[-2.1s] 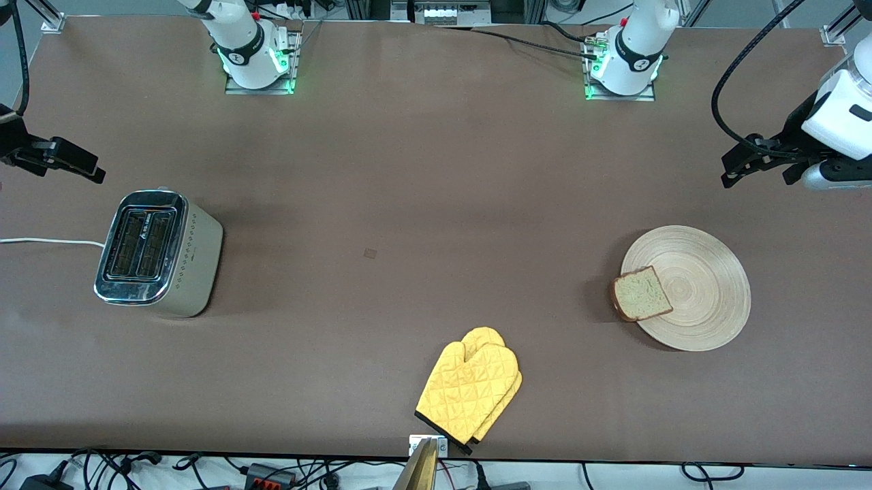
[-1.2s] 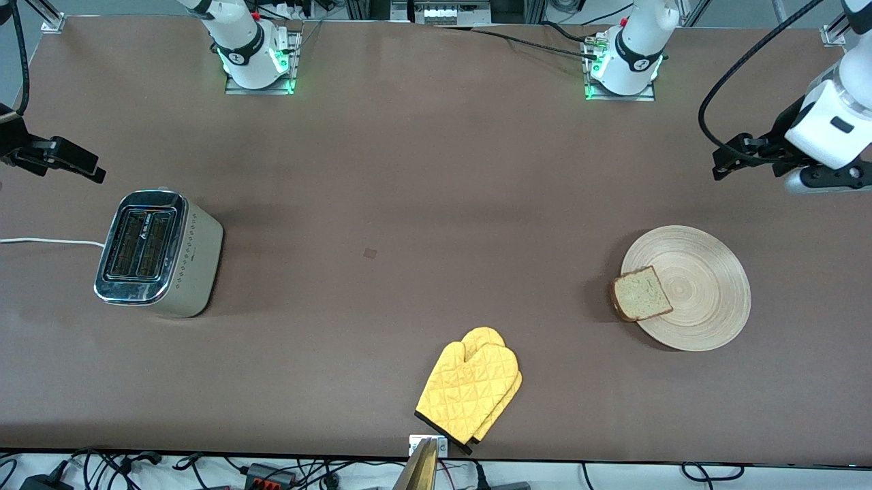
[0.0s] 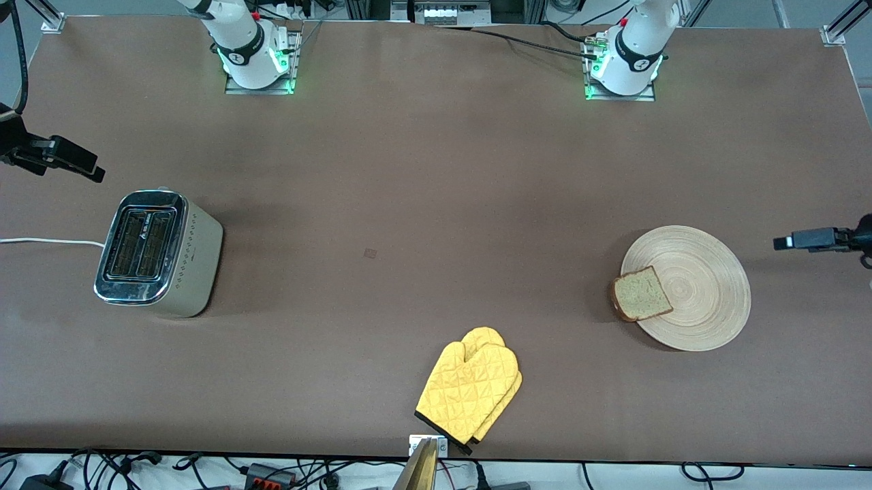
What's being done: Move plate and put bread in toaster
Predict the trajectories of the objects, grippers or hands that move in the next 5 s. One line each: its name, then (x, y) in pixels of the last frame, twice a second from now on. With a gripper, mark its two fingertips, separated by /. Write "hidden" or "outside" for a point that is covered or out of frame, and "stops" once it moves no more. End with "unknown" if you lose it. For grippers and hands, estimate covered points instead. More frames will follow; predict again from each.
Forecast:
round wooden plate: (685, 287) (685, 287) (685, 287) (685, 287) (673, 268) (643, 260) (582, 271) (521, 282) (469, 281) (431, 265) (411, 254)
slice of bread: (642, 294) (642, 294) (642, 294) (642, 294) (628, 255) (598, 234) (537, 246) (476, 259) (420, 266) (383, 255) (362, 246)
robot's left gripper: (773, 242)/(806, 245) (785, 265)/(792, 272) (751, 272)/(750, 283) (730, 277)/(729, 280) (728, 274)/(728, 275) (691, 254)/(690, 256) (631, 272)/(631, 274) (570, 288)/(571, 289) (516, 272)/(518, 273) (480, 255)/(481, 255) (456, 240)/(458, 241)

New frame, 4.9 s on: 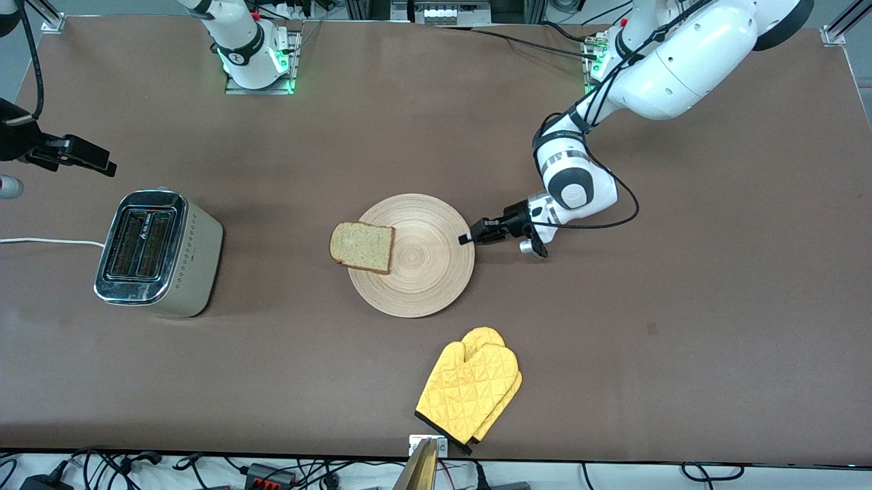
robot's left gripper: (459, 242)/(460, 243) (453, 238)/(458, 240) (473, 248)/(488, 259) (522, 245)/(529, 269) (590, 233)/(591, 263) (644, 227)/(653, 255) (682, 207)/(718, 228) (690, 186)/(742, 195) (721, 174)/(777, 177) (730, 168)/(785, 171) (730, 168)/(786, 170)
robot's right gripper: (62, 165)/(112, 171) (74, 166)/(122, 171) (99, 176)/(144, 180) (154, 198)/(189, 201) (203, 222)/(234, 226) (239, 224)/(271, 226) (276, 229)/(306, 233) (303, 232)/(333, 234) (311, 231)/(341, 233) (322, 230)/(352, 232) (323, 231)/(352, 233)

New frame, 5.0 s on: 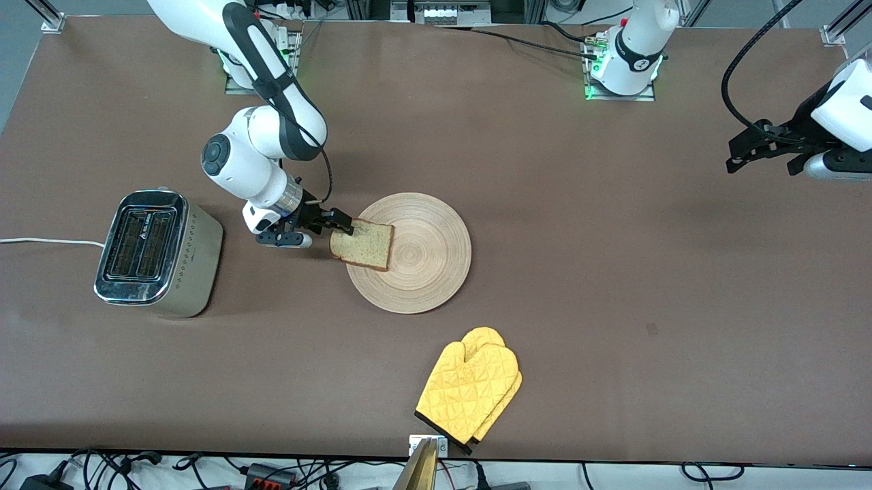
slice of bread: (362, 244) (362, 244) (366, 245) (376, 249) stops
robot's right gripper: (323, 231)/(352, 233) (331, 232)/(360, 234) (335, 235)/(360, 236) (344, 242)/(358, 243) (347, 244)/(359, 245) (345, 244)/(359, 244) (345, 245)/(359, 245) (340, 247)/(355, 246) (340, 247)/(354, 246) (343, 247)/(352, 247) (348, 247)/(349, 247)

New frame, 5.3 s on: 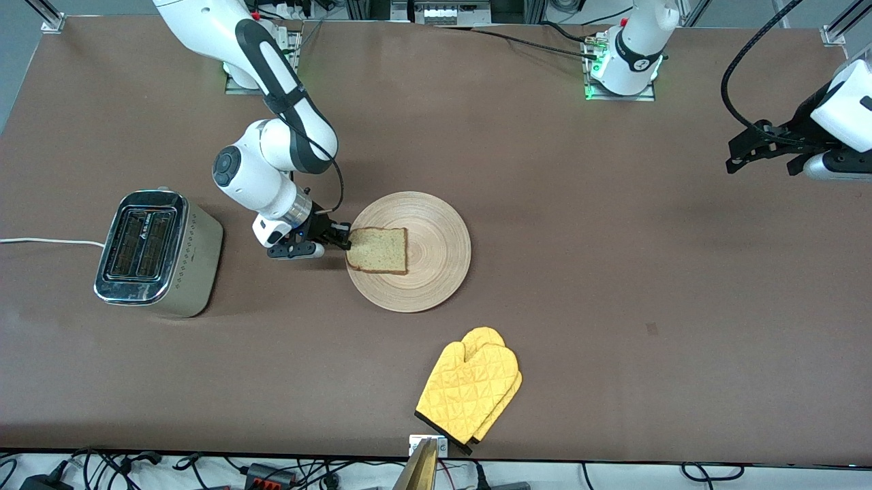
slice of bread: (377, 250) (348, 244) (319, 237) (225, 216) (152, 217) (126, 231) (140, 245) hidden hidden hidden (151, 246)
robot's right gripper: (348, 247)/(349, 247) (349, 249)/(350, 249) (302, 238)/(303, 237) (190, 205)/(191, 205) (96, 216)/(98, 216) (85, 231)/(86, 231) (104, 257)/(106, 257) (111, 266)/(112, 266) (112, 261)/(114, 261) (103, 252)/(129, 250) (95, 225)/(153, 224)

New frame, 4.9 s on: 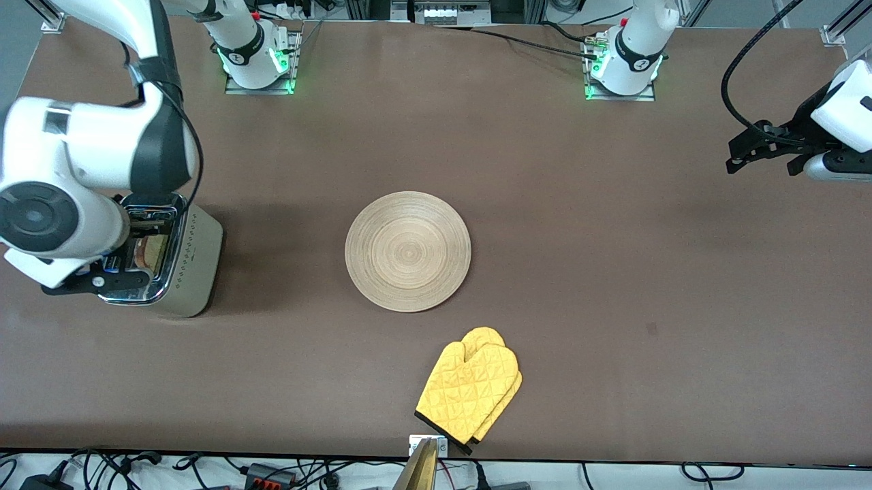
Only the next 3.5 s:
robot's right gripper: (94, 228)/(152, 227) (96, 221)/(144, 220) (99, 222)/(147, 219) (87, 213)/(138, 208) (86, 193)/(137, 189) (71, 201)/(125, 198) (76, 196)/(129, 193) unknown

